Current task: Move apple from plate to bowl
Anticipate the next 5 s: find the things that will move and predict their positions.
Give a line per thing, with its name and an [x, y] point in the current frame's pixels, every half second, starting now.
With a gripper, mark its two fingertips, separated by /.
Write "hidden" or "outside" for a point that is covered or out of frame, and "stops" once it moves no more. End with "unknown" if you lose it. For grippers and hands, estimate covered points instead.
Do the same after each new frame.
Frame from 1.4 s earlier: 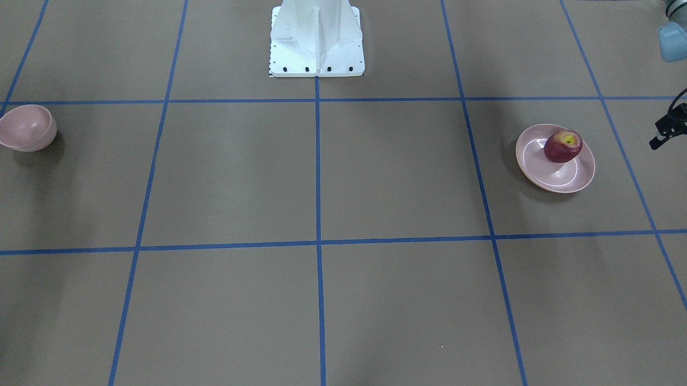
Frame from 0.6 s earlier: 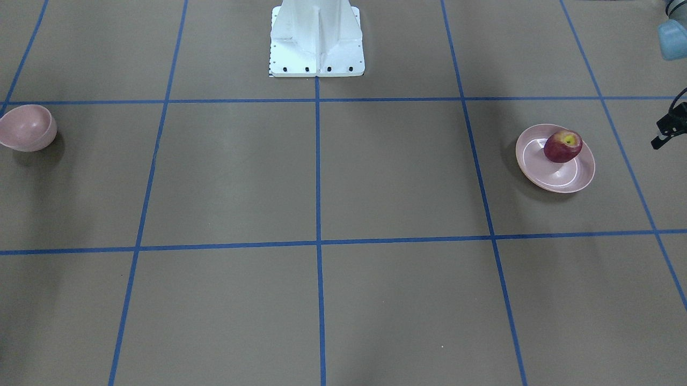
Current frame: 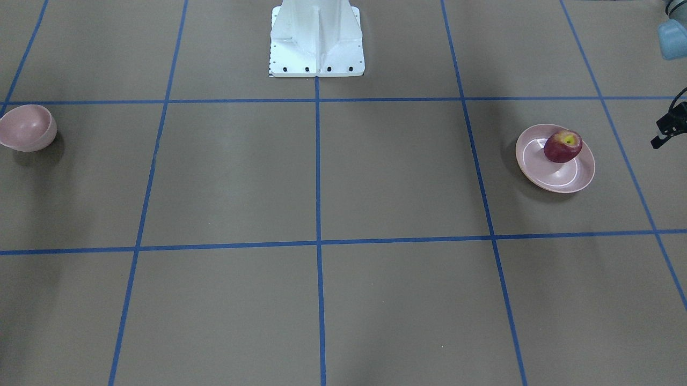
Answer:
small pink bowl: [27, 128] [27, 128] [27, 128] [27, 128] [27, 128] [27, 128] [27, 128] [27, 128] [27, 128] [32, 128] [49, 147]
robot's right gripper: outside outside outside outside [3, 131]/outside [20, 131]/outside [18, 134]/outside [21, 130]/outside [27, 128]/outside [24, 130]/[4, 131] [21, 131]/[19, 131]

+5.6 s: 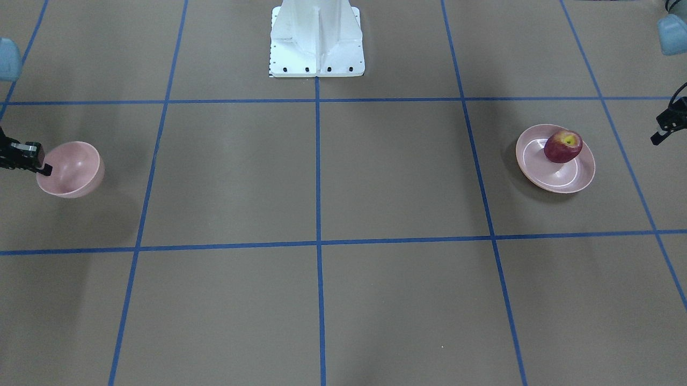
small pink bowl: [70, 169] [190, 201] [264, 219] [307, 229] [322, 233] stops
robot's left gripper: outside/[654, 143] outside/[653, 143] outside/[652, 144] outside/[652, 145] outside/[653, 145] outside/[651, 148] [645, 166]/[606, 164] [607, 151]/[571, 152] [587, 146]/[552, 147] [586, 143]/[551, 144] [580, 141]/[546, 142]
robot's right gripper: [52, 170]/[50, 170] [147, 194]/[145, 194] [261, 230]/[259, 230] [296, 230]/[294, 230] [300, 227]/[293, 226] [307, 226]/[278, 221] [190, 209]/[153, 206] [45, 143]/[3, 148] [18, 126]/outside stops

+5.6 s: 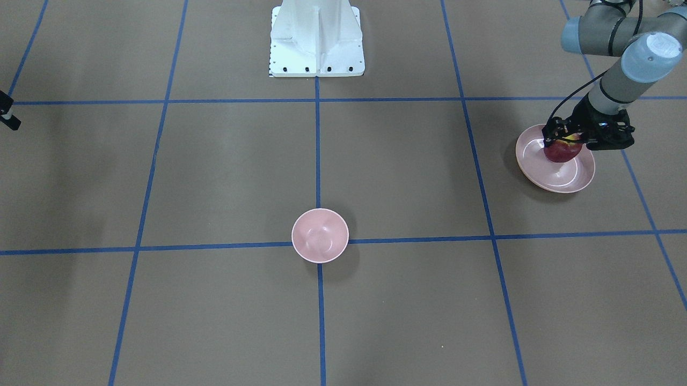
red apple: [562, 146] [549, 140] [503, 143] [446, 168] [387, 199] [328, 231] [313, 240] [320, 238] stops
robot's left gripper: [579, 142]/[546, 143] [566, 138]/[537, 137] [519, 135]/[489, 133] [443, 151]/[409, 153] [360, 201]/[323, 209] [328, 228]/[293, 238] [332, 228]/[299, 237] [341, 228]/[308, 236] [344, 227]/[306, 235] [365, 212]/[325, 219] [479, 170]/[437, 171]

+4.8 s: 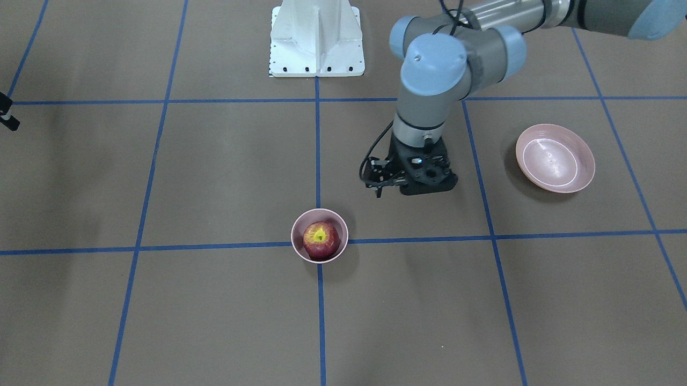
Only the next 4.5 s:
robot's left gripper: [418, 189]/[377, 194] [549, 163]/[506, 160] [650, 158]/[609, 150] [685, 159]/[642, 149] outside/[650, 148] outside/[650, 147] outside/[649, 144] outside/[649, 143] stops
robot's right gripper: [16, 125]/outside [10, 126]/outside outside outside outside outside outside outside stops

